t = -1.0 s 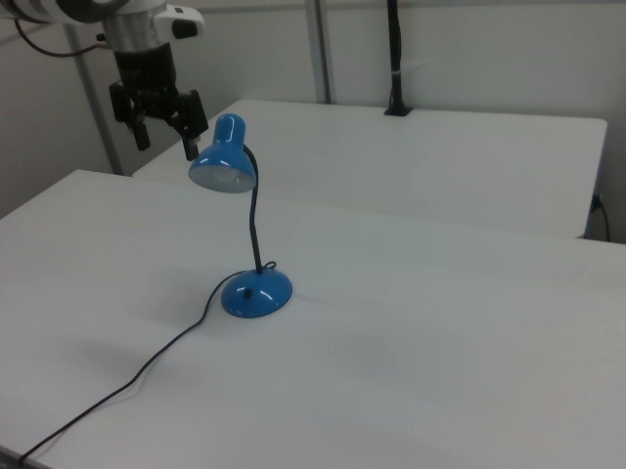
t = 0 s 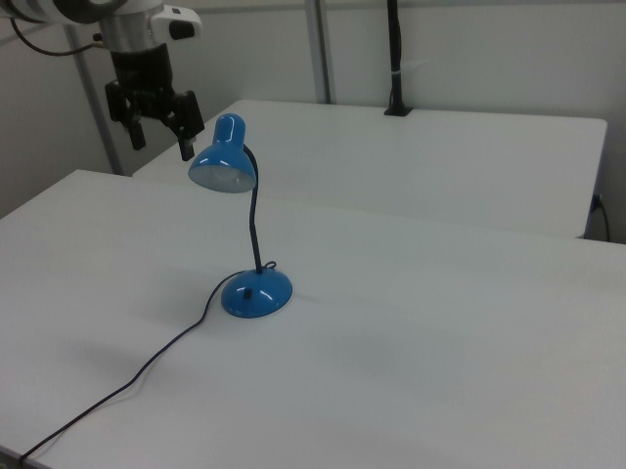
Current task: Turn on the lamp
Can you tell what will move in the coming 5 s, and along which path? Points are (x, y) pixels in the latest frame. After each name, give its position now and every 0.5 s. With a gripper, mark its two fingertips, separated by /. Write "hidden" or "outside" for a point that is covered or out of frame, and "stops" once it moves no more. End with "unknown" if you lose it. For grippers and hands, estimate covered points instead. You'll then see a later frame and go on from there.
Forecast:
gripper: (188, 158)/(145, 148) (167, 185)/(112, 177) (166, 252)/(131, 246) (191, 286)/(190, 286) (240, 285)/(240, 284) (242, 289)/(242, 289) (247, 290)/(247, 290) (251, 288)/(251, 288) (252, 288)/(252, 288) (220, 303)/(219, 303) (167, 285)/(166, 285)

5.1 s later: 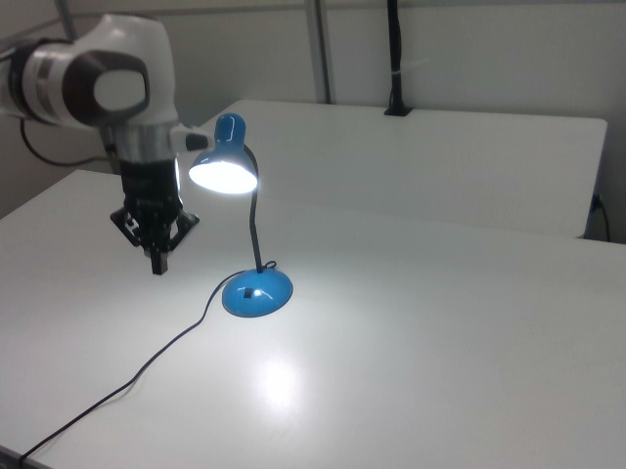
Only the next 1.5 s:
gripper: (163, 273)/(161, 273) (179, 196)/(144, 193) (211, 171)/(162, 165) (223, 174)/(178, 165)

